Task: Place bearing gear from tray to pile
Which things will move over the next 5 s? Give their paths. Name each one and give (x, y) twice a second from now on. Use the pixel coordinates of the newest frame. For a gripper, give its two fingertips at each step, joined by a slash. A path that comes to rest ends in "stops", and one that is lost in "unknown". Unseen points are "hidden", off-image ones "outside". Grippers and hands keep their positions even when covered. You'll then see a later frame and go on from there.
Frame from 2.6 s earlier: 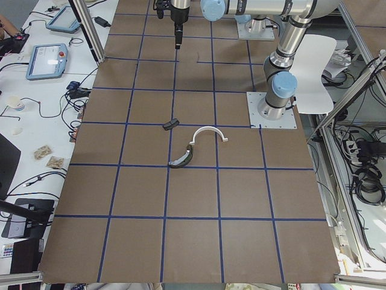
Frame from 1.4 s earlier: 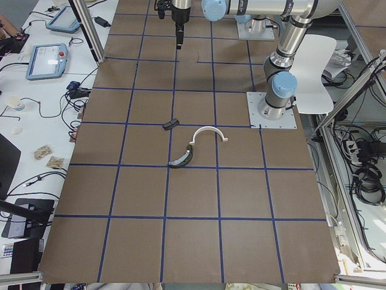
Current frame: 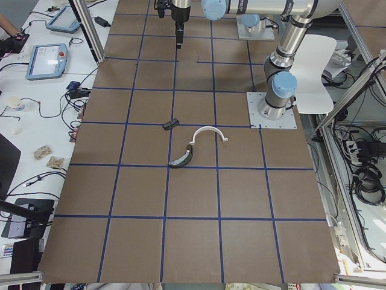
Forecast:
small black bearing gear: hidden hidden hidden (184, 48) (185, 55) (186, 63) (186, 66) stops
robot's left gripper: (178, 49)/(178, 37) (178, 49)/(178, 37) (178, 49)/(178, 37) (178, 50)/(177, 38) (179, 51)/(178, 39) (183, 57)/(183, 45) (193, 72)/(193, 61) (196, 84)/(196, 73) (193, 77)/(192, 67) (191, 74)/(190, 64) (187, 72)/(186, 62)
robot's right gripper: outside (174, 13)/(171, 12) (179, 33)/(176, 31) (186, 50)/(184, 48) (190, 61)/(189, 59) (189, 67)/(187, 63) (177, 48)/(176, 40) (172, 20)/(175, 12) outside outside outside

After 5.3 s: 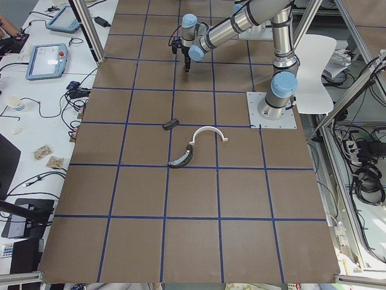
small black bearing gear: (186, 66) (185, 67) (184, 69) (181, 93) (179, 114) (181, 121) (183, 127) (185, 132) stops
small black bearing gear: hidden hidden hidden hidden hidden hidden hidden (178, 29) (186, 52) (187, 56) (188, 61)
robot's left gripper: (187, 72)/(187, 63) (187, 71)/(187, 68) (185, 70)/(185, 67) (181, 88)/(181, 85) (180, 119)/(181, 116) (183, 130)/(184, 127) (181, 132)/(183, 120) (175, 109)/(178, 96) (170, 64)/(172, 53) (175, 47)/(177, 36) (182, 47)/(183, 36)
robot's right gripper: outside outside outside outside outside outside (173, 11)/(175, 9) (178, 32)/(180, 30) (187, 55)/(189, 53) (190, 65)/(192, 63) (181, 58)/(186, 53)

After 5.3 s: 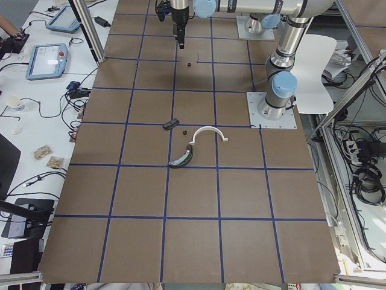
small black bearing gear: (189, 64) (189, 64) (189, 64) (189, 64) (188, 64) (185, 64) (182, 64) (180, 75) (180, 99) (180, 124) (180, 138)
robot's left gripper: (182, 49)/(182, 37) (181, 57)/(180, 46) (187, 66)/(186, 56) (191, 69)/(191, 60) (190, 68)/(190, 63) (188, 65)/(188, 62) (184, 55)/(184, 53) (177, 81)/(178, 78) (174, 118)/(175, 115) (178, 139)/(179, 135) (181, 140)/(182, 136)
robot's right gripper: (178, 42)/(184, 35) (186, 12)/(190, 5) outside outside outside stops

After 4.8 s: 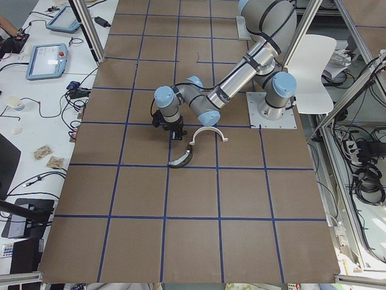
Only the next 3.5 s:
robot's left gripper: (181, 140)/(182, 136) (182, 140)/(183, 136) (181, 139)/(184, 130) (174, 112)/(176, 98) (172, 65)/(171, 52) (177, 46)/(176, 34) stops

